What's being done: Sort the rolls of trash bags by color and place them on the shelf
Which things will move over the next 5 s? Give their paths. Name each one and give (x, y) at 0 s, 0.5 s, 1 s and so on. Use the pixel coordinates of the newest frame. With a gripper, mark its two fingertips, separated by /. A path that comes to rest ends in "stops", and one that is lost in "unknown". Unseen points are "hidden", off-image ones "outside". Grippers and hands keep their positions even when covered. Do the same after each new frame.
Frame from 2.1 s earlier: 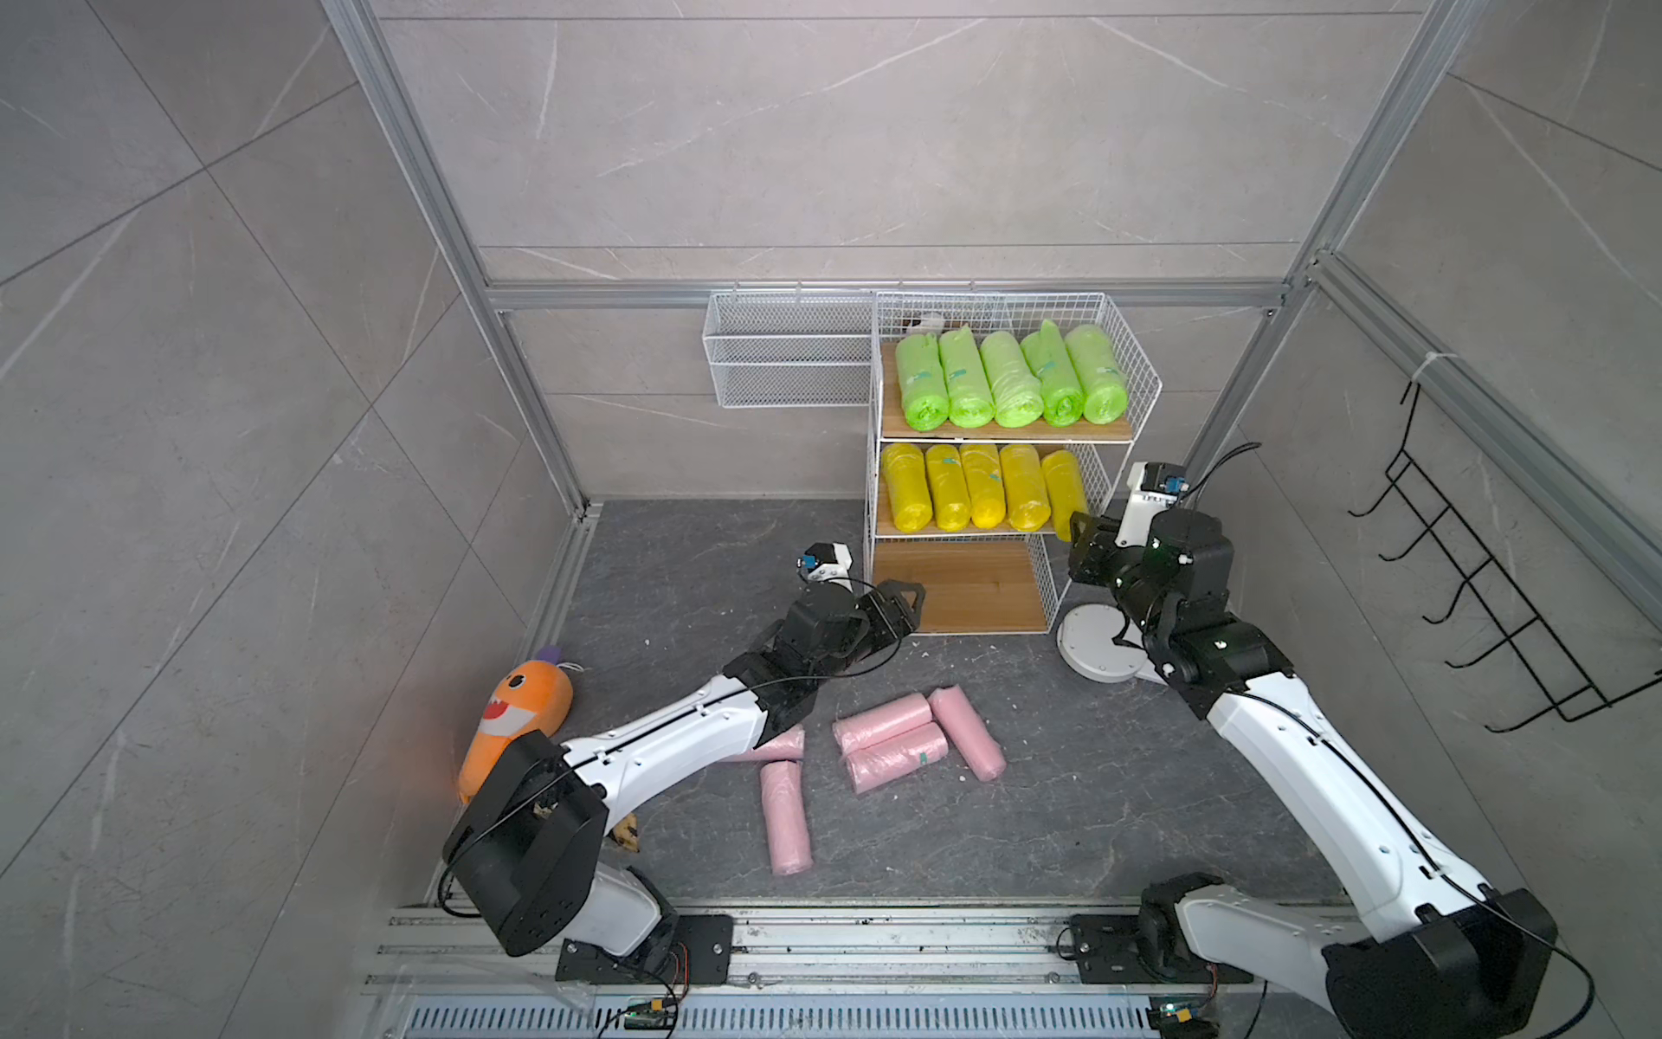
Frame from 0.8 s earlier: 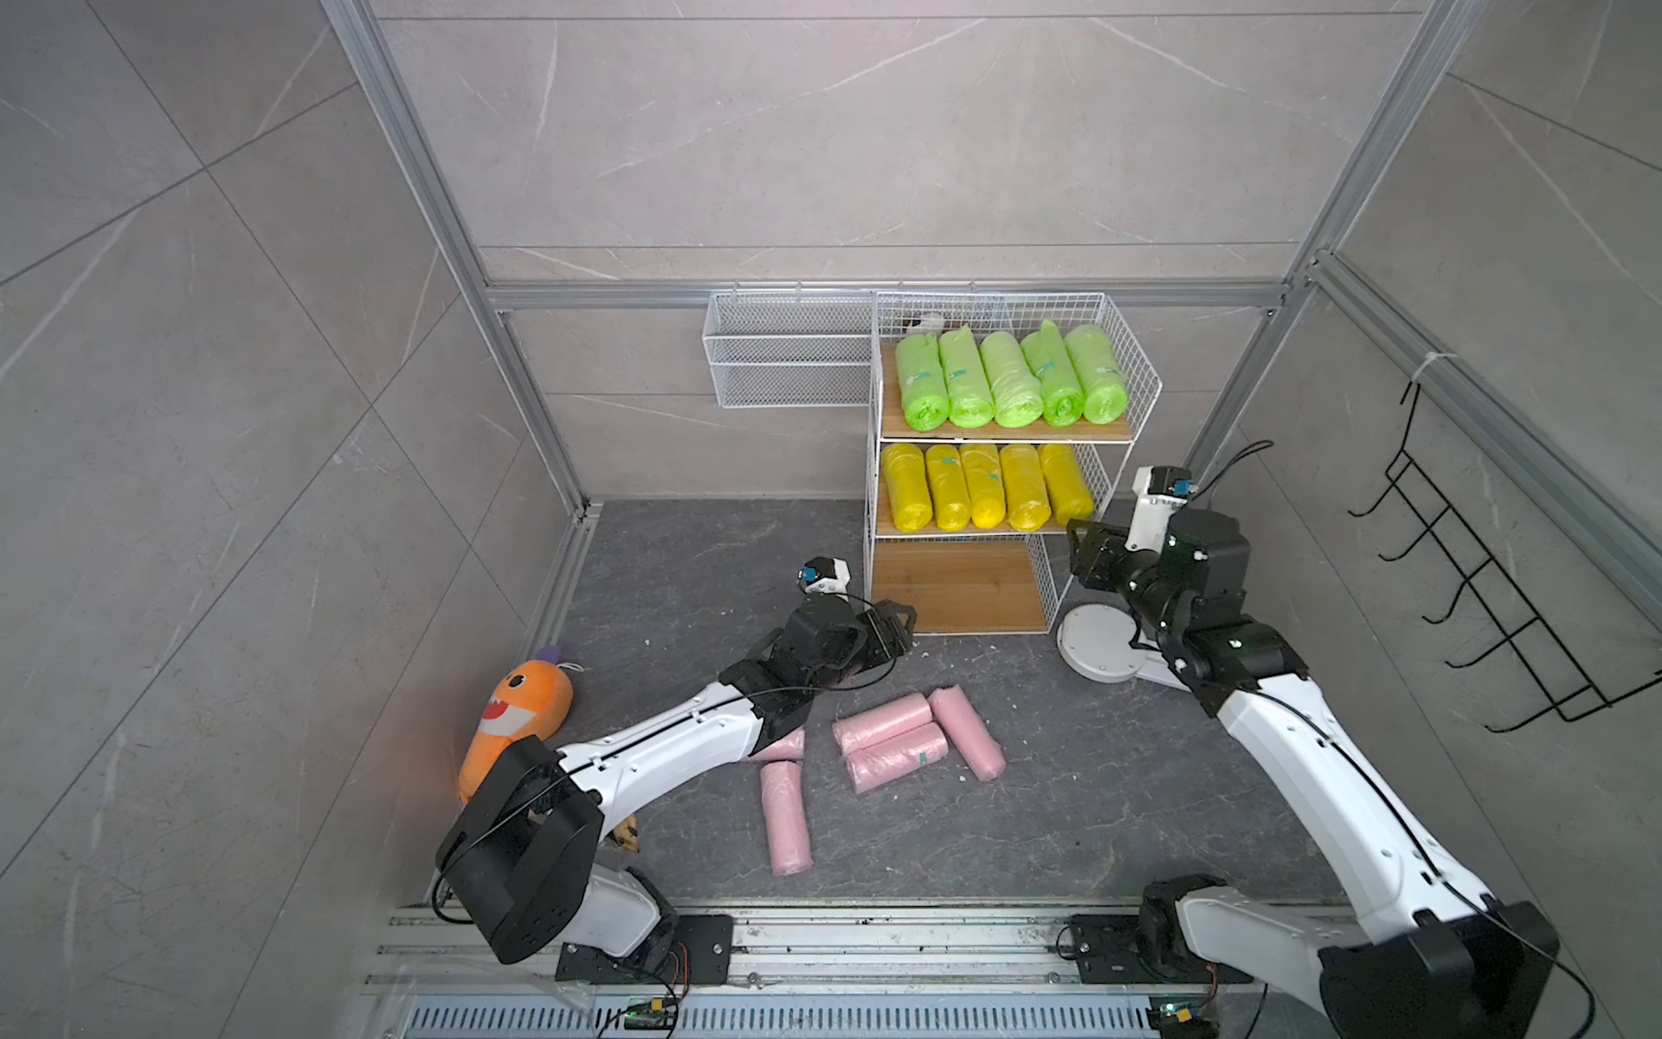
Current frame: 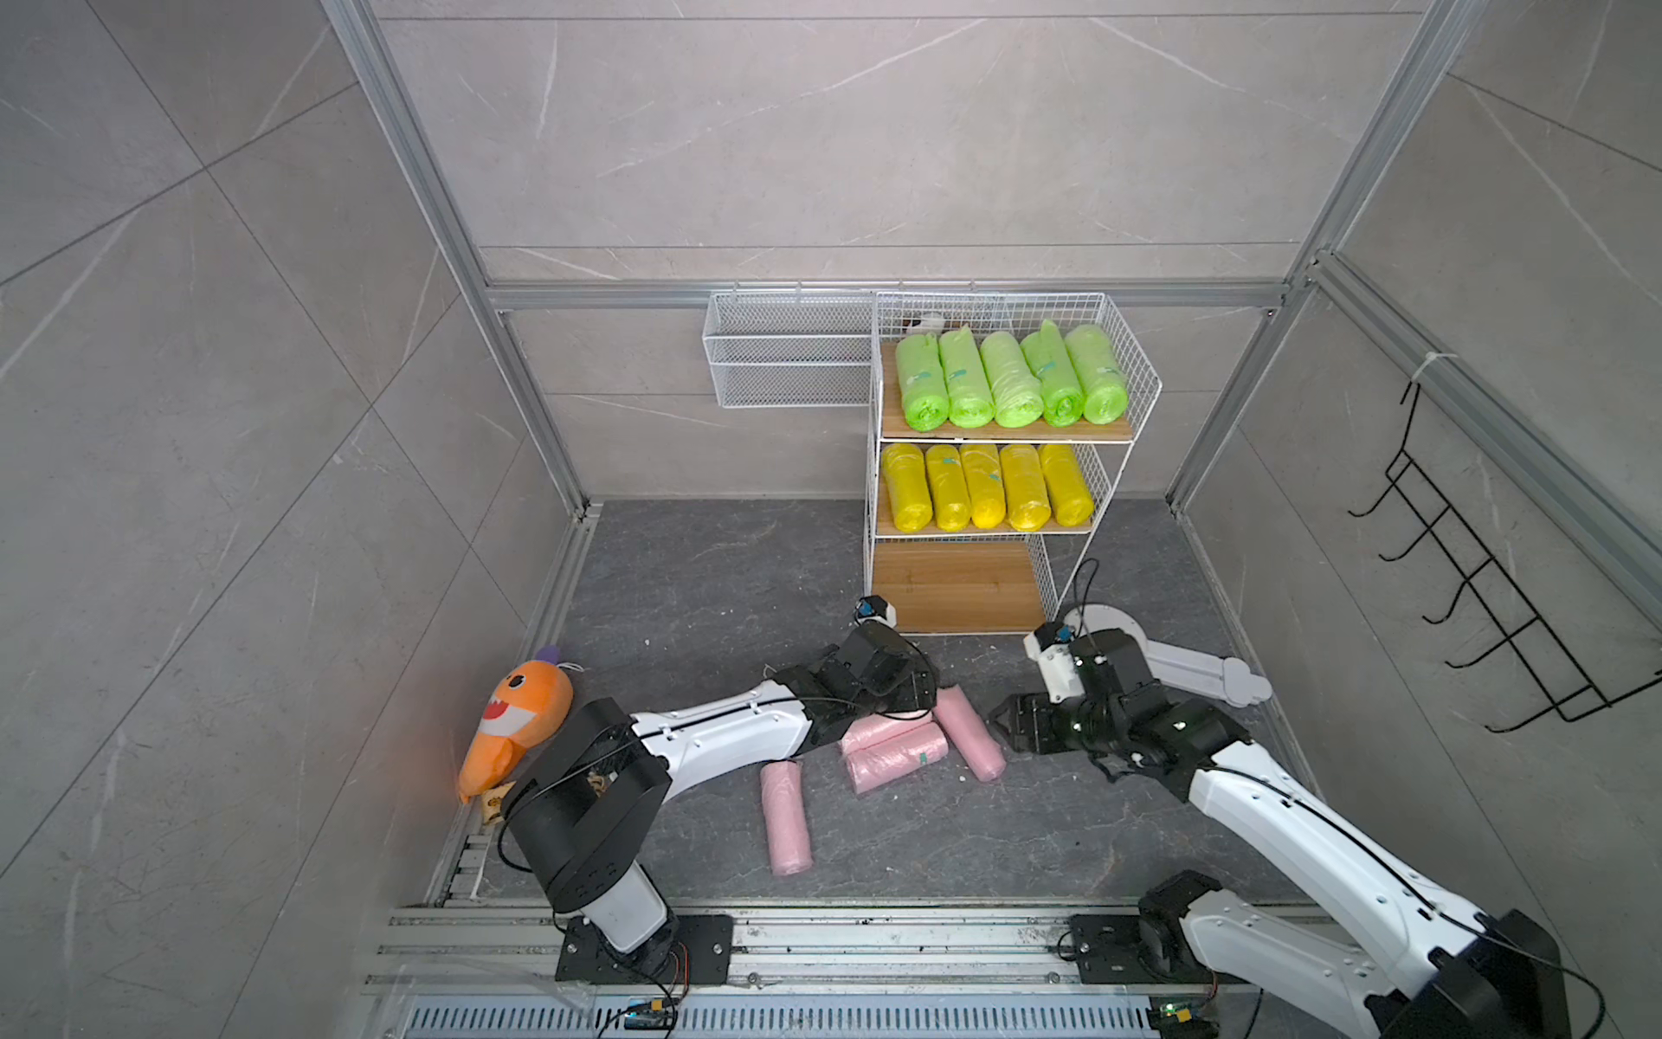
pink trash bag roll: (966, 732) (966, 732) (964, 724) (959, 674) (942, 625) (922, 597) (904, 579) (891, 579) stops
robot's left gripper: (889, 679)/(937, 675) (860, 670)/(907, 661) (863, 668)/(909, 659) (845, 662)/(889, 649) (834, 660)/(878, 644) (827, 666)/(871, 650) (823, 670)/(867, 654) (819, 670)/(863, 654) (818, 673)/(862, 657) (818, 673)/(863, 657) (852, 678)/(901, 685)
robot's right gripper: (992, 718)/(1032, 713) (962, 759)/(1002, 753) (964, 750)/(988, 747) (962, 709)/(986, 707) (935, 647)/(957, 647) (914, 625)/(935, 627) (895, 606)/(916, 608) (882, 598)/(903, 601) (875, 599)/(902, 605) (875, 601)/(906, 607) (910, 623)/(946, 627)

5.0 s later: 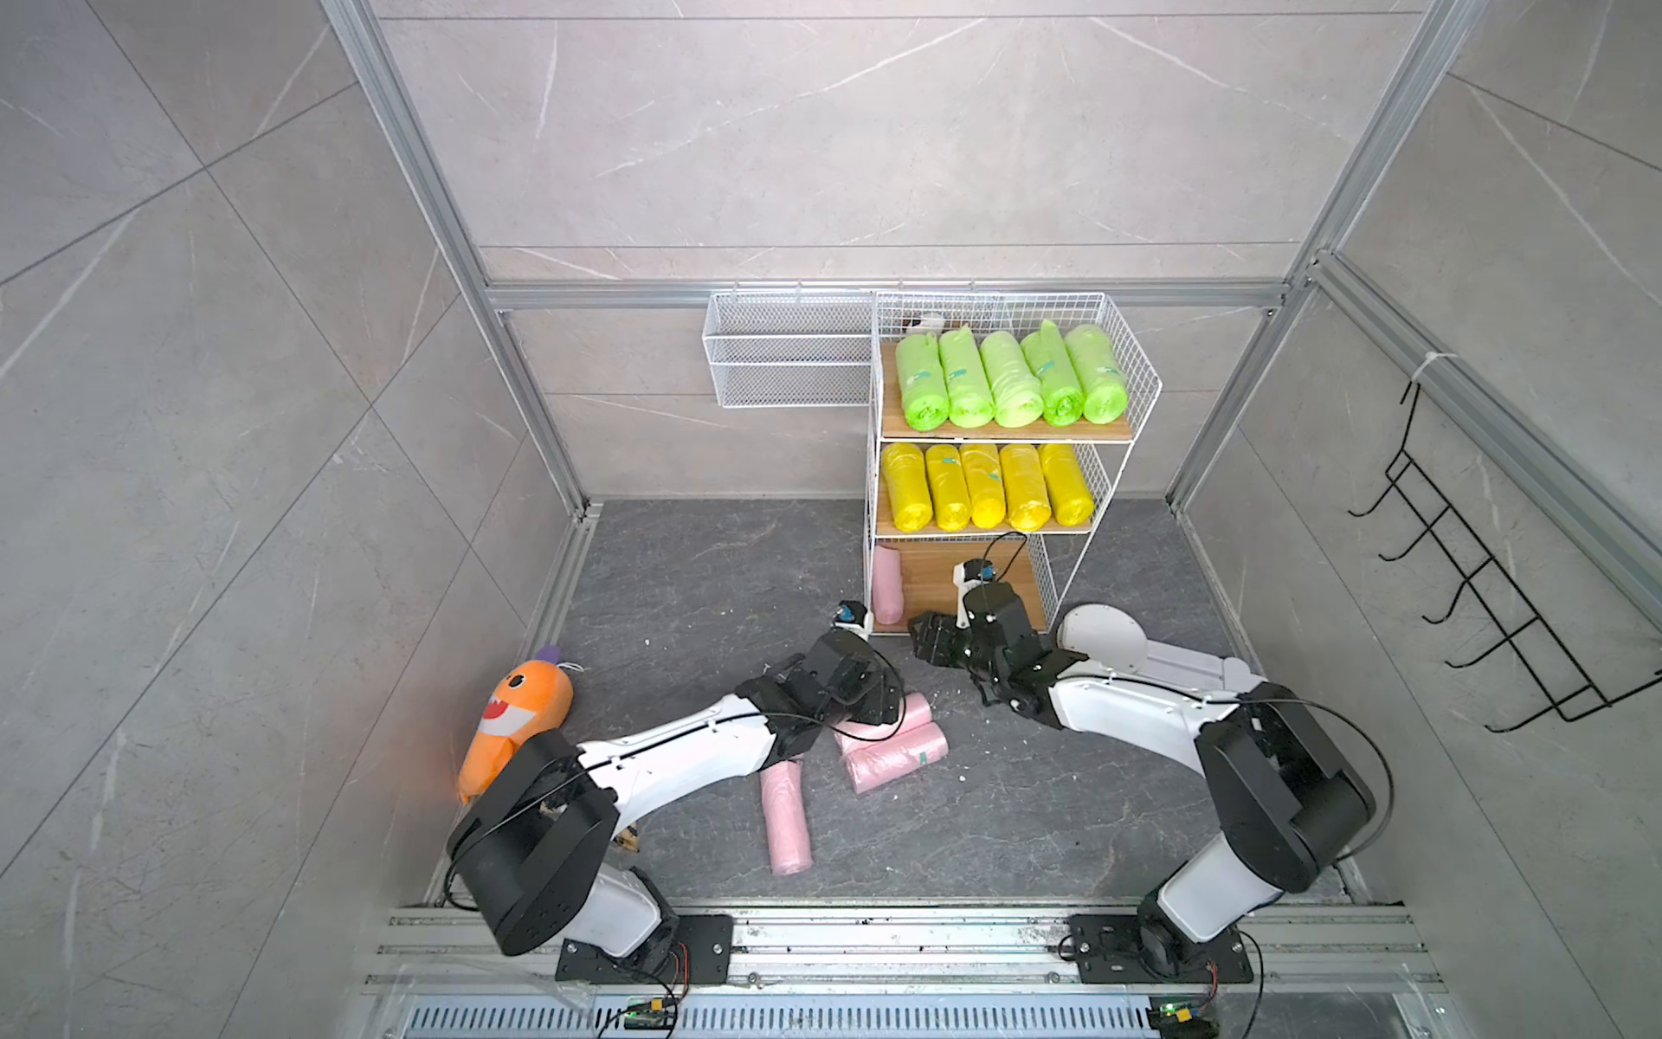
pink trash bag roll: (880, 722) (880, 722) (874, 716) (859, 680) (851, 659) (866, 661) (891, 653) (938, 631) (935, 601) (924, 589) (920, 587)
robot's left gripper: (852, 678)/(901, 685) (881, 691)/(924, 717) (879, 685)/(908, 701) (821, 633)/(844, 629) (836, 626)/(853, 614) (852, 625)/(868, 612) (824, 628)/(862, 602) (809, 627)/(851, 603) (809, 630)/(851, 607) stops
robot's right gripper: (910, 623)/(946, 627) (991, 646)/(1028, 657) (985, 658)/(1021, 670) (924, 669)/(954, 675) (874, 680)/(900, 683) (860, 672)/(875, 674) (898, 675)/(911, 677) (940, 649)/(957, 653) (924, 618)/(940, 624) (912, 592)/(930, 599) (907, 591)/(934, 603)

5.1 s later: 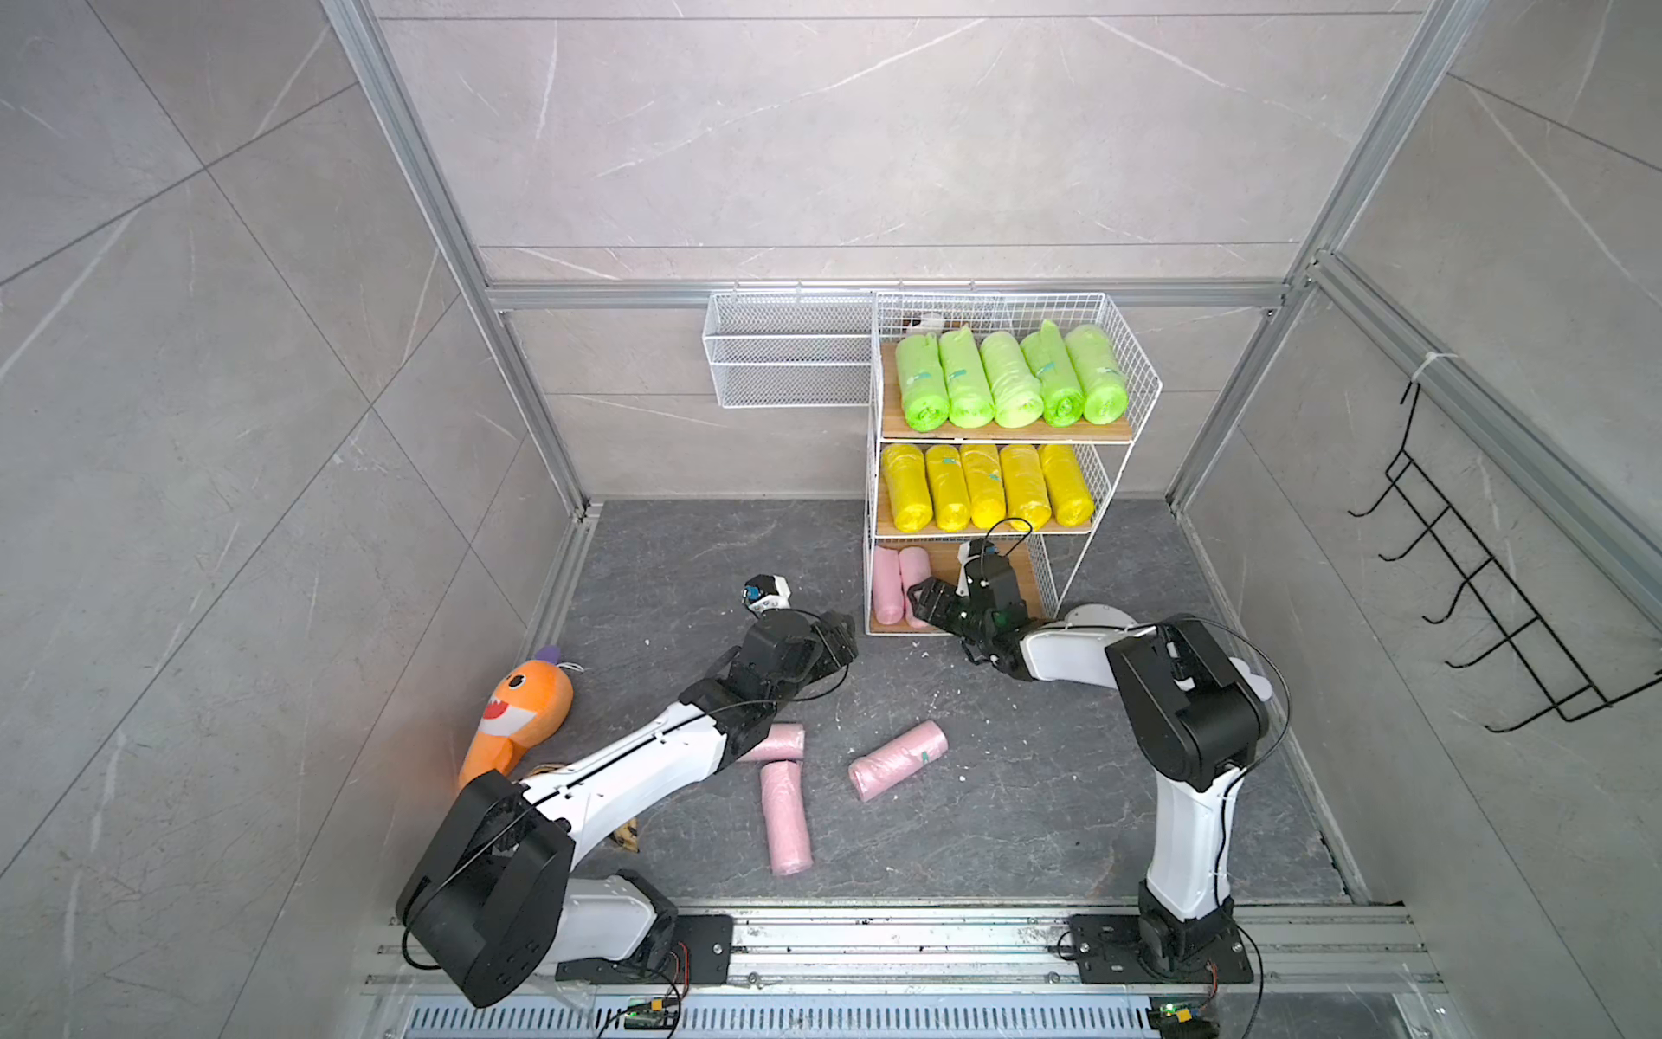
pink trash bag roll: (896, 761) (896, 761) (896, 761) (901, 766) (889, 740) (869, 679) (881, 657) (884, 656) (907, 655) (973, 632) (968, 608)
robot's left gripper: (808, 643)/(851, 622) (851, 674)/(901, 676) (893, 703)/(940, 733) (900, 713)/(941, 748) (908, 724)/(931, 738) (855, 618)/(877, 611) (862, 611)/(880, 600) (863, 608)/(880, 596) (839, 612)/(875, 590) (816, 623)/(857, 603) (816, 628)/(858, 608)
robot's right gripper: (909, 591)/(938, 603) (942, 597)/(978, 609) (987, 616)/(1030, 626) (1002, 651)/(1046, 664) (999, 654)/(1041, 667) (945, 659)/(971, 664) (891, 671)/(906, 674) (877, 669)/(888, 669) (897, 672)/(906, 672) (972, 656)/(988, 659) (960, 628)/(977, 631)

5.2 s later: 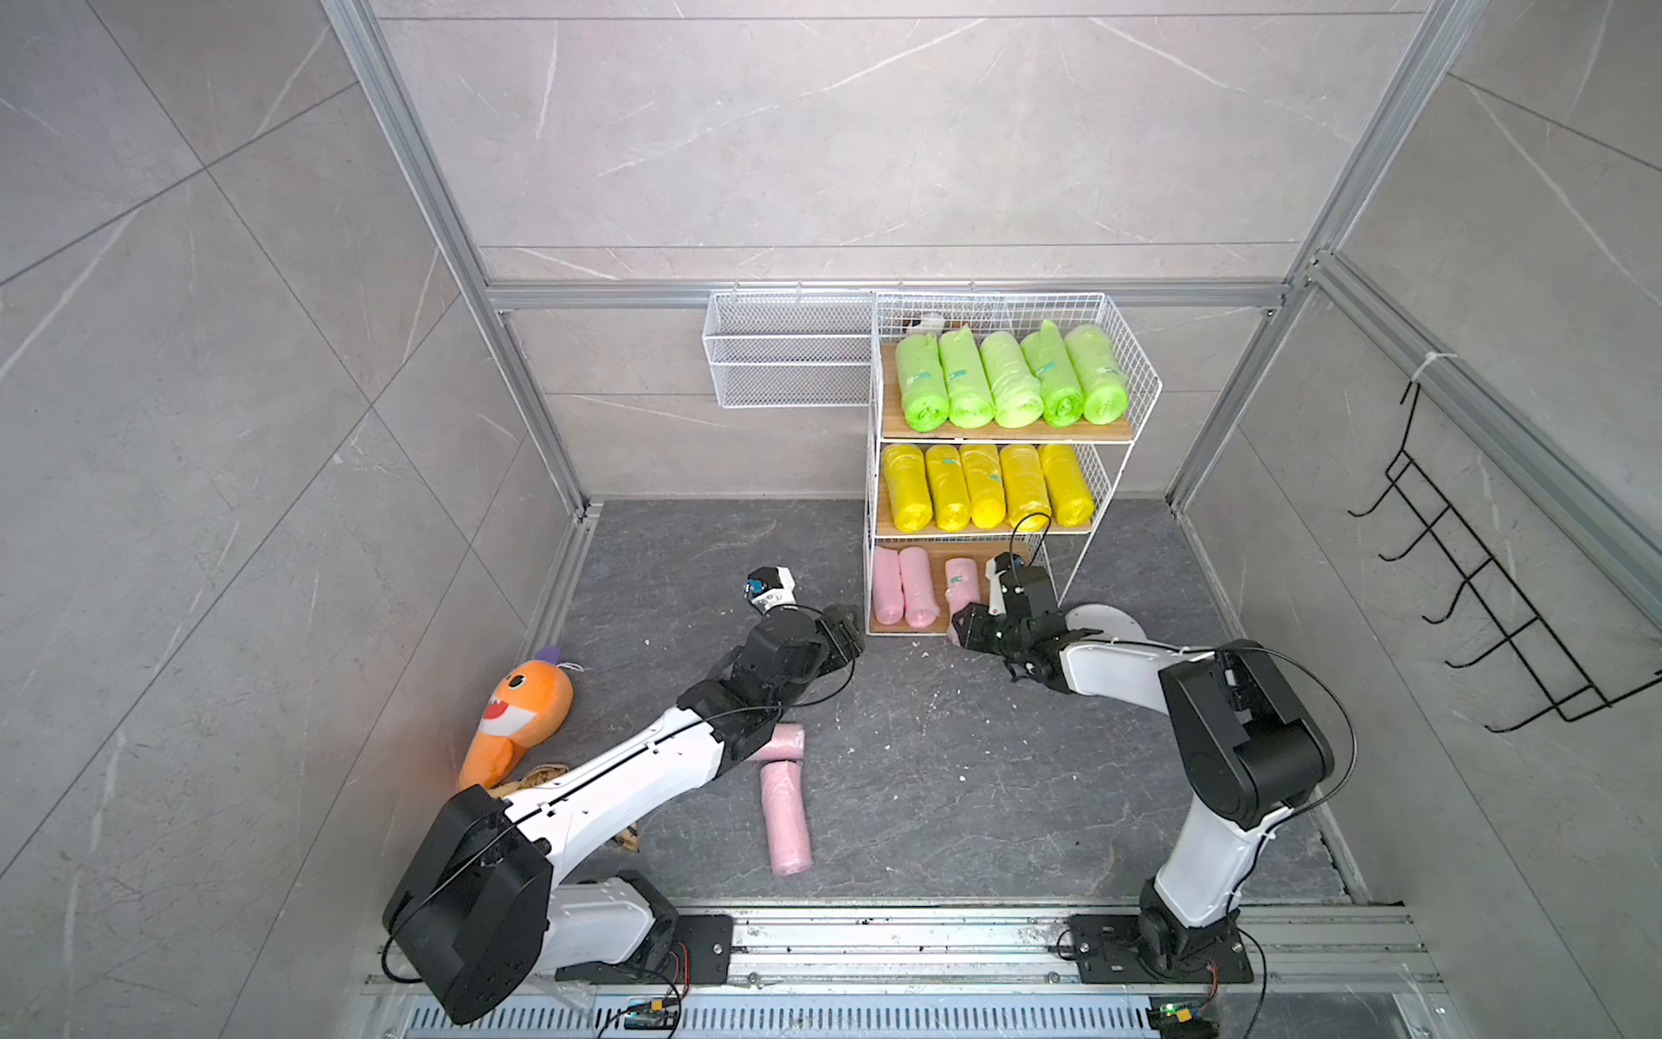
pink trash bag roll: (784, 816) (784, 816) (784, 816) (784, 816) (784, 816) (784, 816) (801, 800) (861, 722) (892, 682) (900, 675) (942, 661)
robot's left gripper: (815, 630)/(858, 611) (812, 633)/(855, 614) (810, 637)/(853, 617) (802, 655)/(849, 641) (760, 710)/(812, 696) (742, 786)/(797, 771) (774, 785)/(804, 778) (846, 707)/(868, 697) (879, 648)/(896, 637) (886, 645)/(902, 634) (867, 648)/(905, 623)
robot's right gripper: (954, 619)/(972, 622) (947, 606)/(965, 610) (936, 592)/(961, 600) (953, 584)/(985, 594) (977, 615)/(1011, 625) (969, 647)/(1006, 653) (966, 654)/(1004, 660) (953, 671)/(988, 672) (919, 691)/(941, 692) (901, 697)/(913, 697) (949, 687)/(963, 688)

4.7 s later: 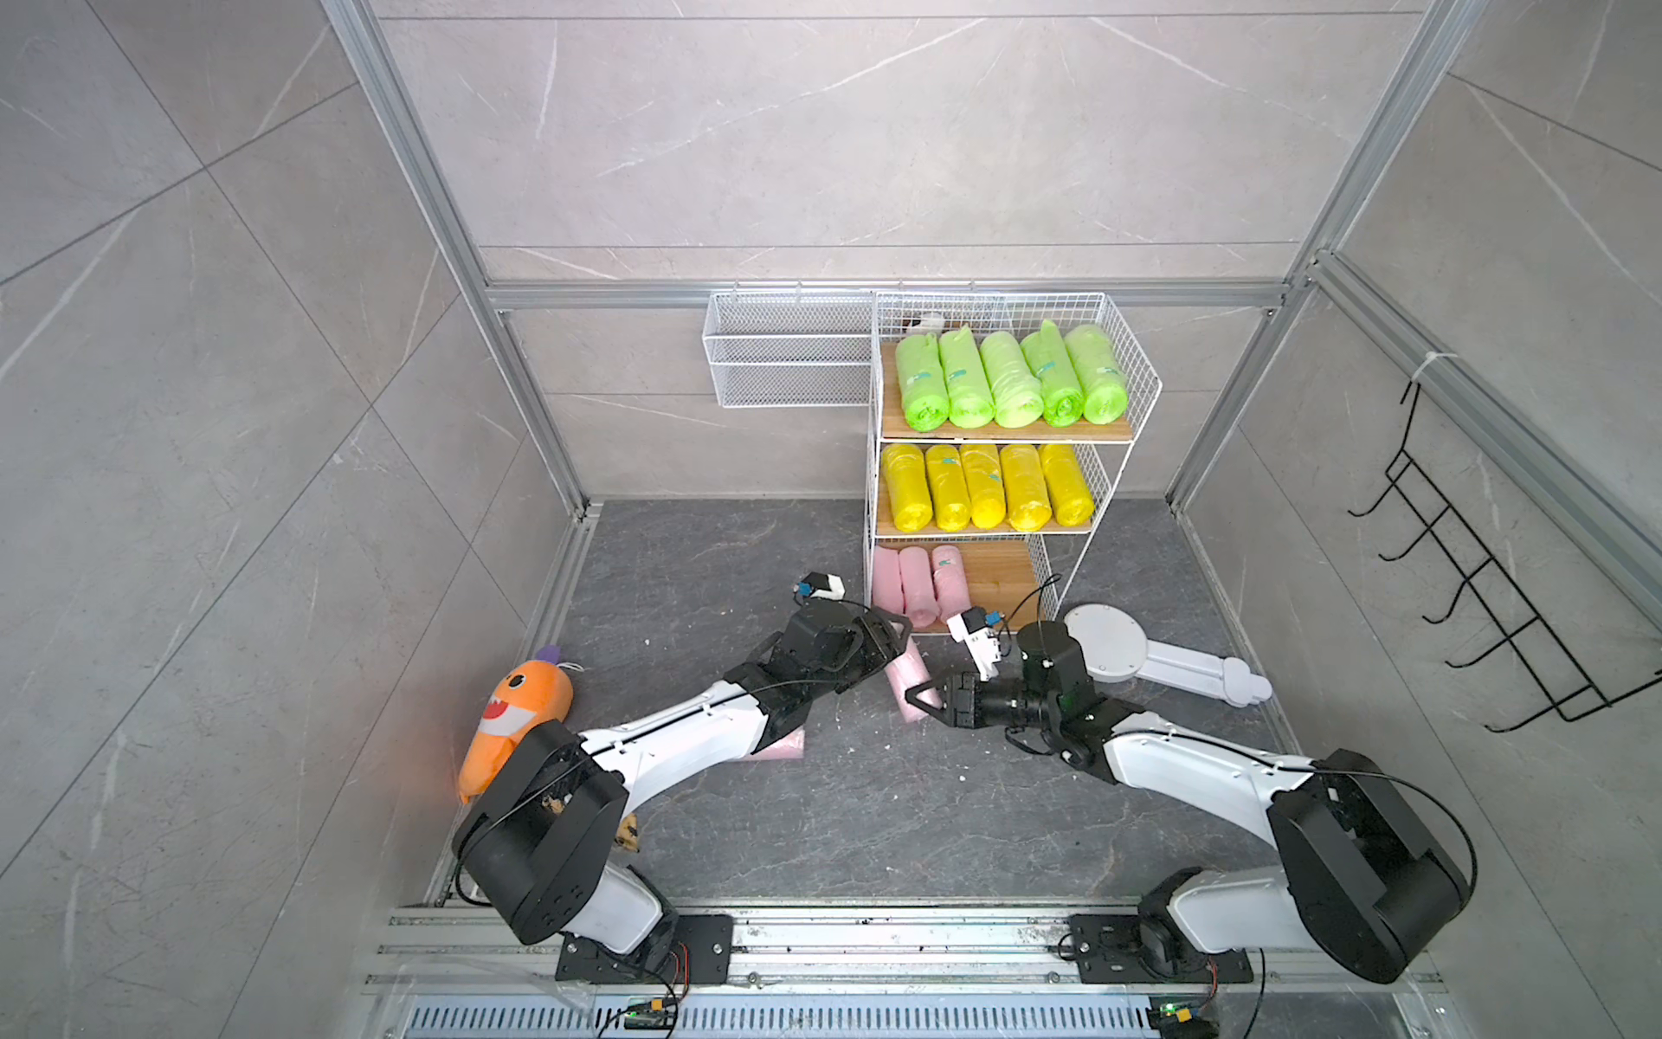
pink trash bag roll: (904, 673) (976, 651) (1000, 630) (993, 607) (985, 591) stops
pink trash bag roll: (756, 743) (756, 743) (756, 743) (756, 743) (756, 743) (756, 743) (756, 743) (756, 743) (756, 743) (762, 743) (793, 739)
robot's left gripper: (881, 647)/(911, 624) (860, 645)/(900, 623) (856, 655)/(897, 634) (859, 659)/(900, 639) (861, 665)/(903, 644) (861, 667)/(902, 647) (845, 669)/(891, 653) (787, 687)/(841, 683) (691, 732)/(745, 699) (709, 764)/(756, 721) (752, 730)/(785, 699)
robot's right gripper: (907, 695)/(918, 695) (984, 681)/(1001, 683) (994, 651)/(1014, 653) (981, 624)/(999, 627) (973, 607)/(994, 611) (968, 598)/(994, 603) (977, 605)/(1009, 612) (986, 644)/(1022, 651) (979, 646)/(1012, 654) stops

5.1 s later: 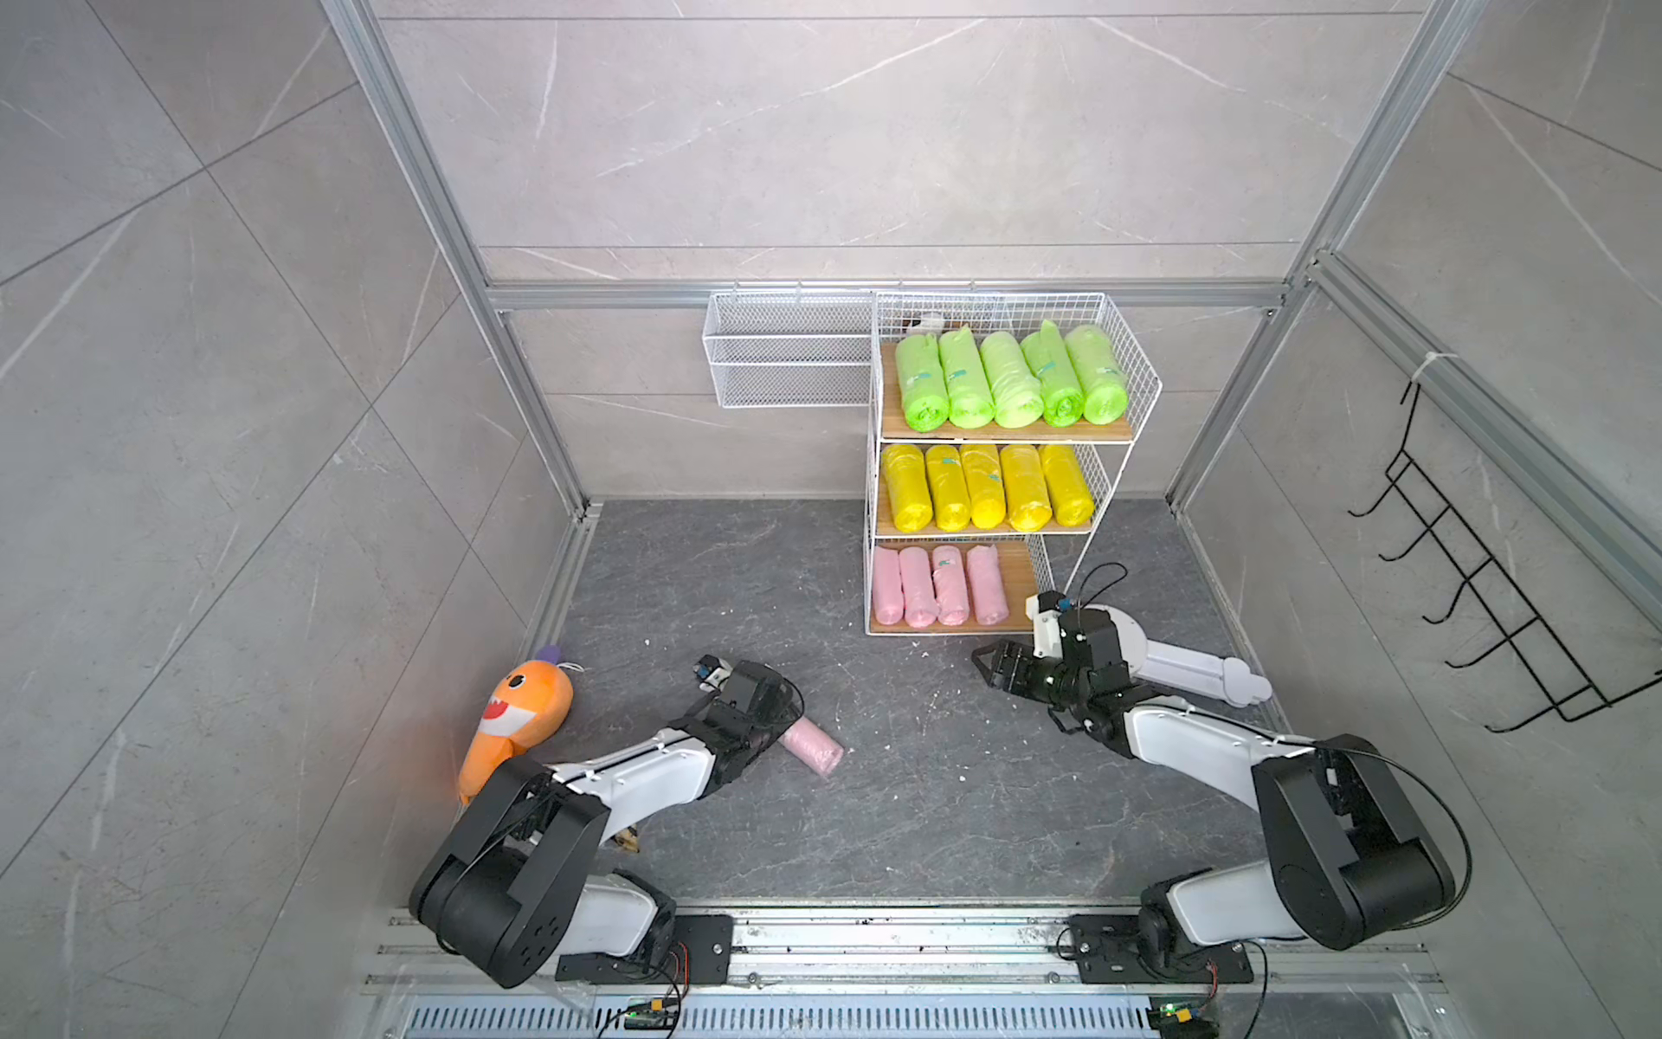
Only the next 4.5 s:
pink trash bag roll: (800, 738) (813, 732) (841, 697) (864, 687) (887, 686) (961, 665) (1021, 651) (999, 625) (989, 605) (992, 595)
robot's left gripper: (759, 727)/(787, 701) (785, 713)/(801, 696) (817, 667)/(830, 650) (839, 666)/(852, 651) (841, 667)/(856, 649) (824, 666)/(856, 635) stops
robot's right gripper: (973, 655)/(1005, 665) (960, 663)/(992, 670) (910, 686)/(941, 680) (869, 704)/(900, 699) (870, 700)/(883, 699) (951, 680)/(967, 682) (1021, 661)/(1042, 664) (990, 634)/(1008, 637) (979, 614)/(996, 619) (981, 601)/(1001, 607)

